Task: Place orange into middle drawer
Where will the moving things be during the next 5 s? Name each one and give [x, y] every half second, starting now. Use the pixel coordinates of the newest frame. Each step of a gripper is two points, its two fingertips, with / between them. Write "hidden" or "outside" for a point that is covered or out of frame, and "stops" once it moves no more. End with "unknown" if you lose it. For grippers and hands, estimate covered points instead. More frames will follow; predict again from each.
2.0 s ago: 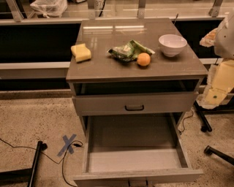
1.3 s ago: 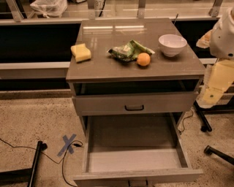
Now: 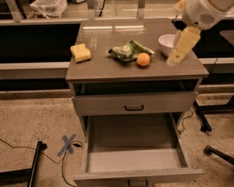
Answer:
robot gripper with yellow fingers: [171, 64]/[175, 9] [160, 67]/[166, 21] [148, 69]/[156, 32] [141, 71]/[150, 40] [140, 69]/[149, 42] [140, 66]/[150, 41] [140, 63]/[147, 45] [140, 66]/[146, 46] [140, 66]/[145, 50] [139, 66]/[143, 52] [139, 64]/[142, 51]

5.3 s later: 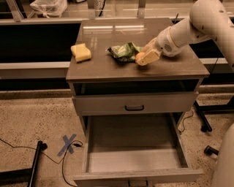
orange: [142, 59] [141, 54] [140, 48] [140, 45] [143, 50] [142, 60] [141, 63] [141, 63] [140, 64] [140, 59] [139, 54]
green chip bag: [128, 52] [127, 52] [126, 51] [125, 51] [127, 54] [125, 56] stops
robot gripper with yellow fingers: [139, 63]/[142, 51] [139, 58]/[141, 46] [138, 53]/[141, 41] [138, 50]/[141, 38] [141, 55]/[143, 43] [140, 66]/[141, 51] [139, 69]/[140, 55] [139, 70]/[139, 56] [138, 71]/[139, 57] [137, 66]/[138, 52] [136, 61]/[137, 47]

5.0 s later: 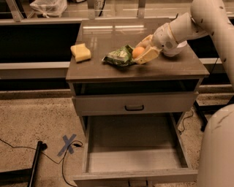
orange: [139, 54] [153, 50] [158, 55] [160, 66] [161, 92] [169, 104] [171, 112] [163, 127] [157, 135] [152, 143] [146, 153]
robot gripper with yellow fingers: [136, 61]/[137, 47] [149, 59]/[150, 44] [154, 64]/[155, 48] [155, 75]/[156, 59] [157, 99]/[158, 84] [165, 112]/[165, 97] [167, 119]/[168, 104] [159, 133]/[160, 120] [154, 142]/[154, 129] [149, 150]/[149, 137] [143, 160]/[143, 146]

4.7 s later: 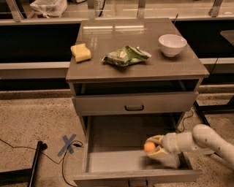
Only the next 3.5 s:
orange: [150, 147] [145, 154] [142, 154] [138, 152] [136, 151] [136, 150] [135, 153] [136, 155]
robot gripper with yellow fingers: [147, 154]/[147, 141] [142, 161]/[142, 147] [139, 161]/[139, 148] [135, 159]/[135, 146] [133, 158]/[134, 145] [133, 157]/[134, 144] [133, 161]/[135, 141] [135, 161]/[136, 142]

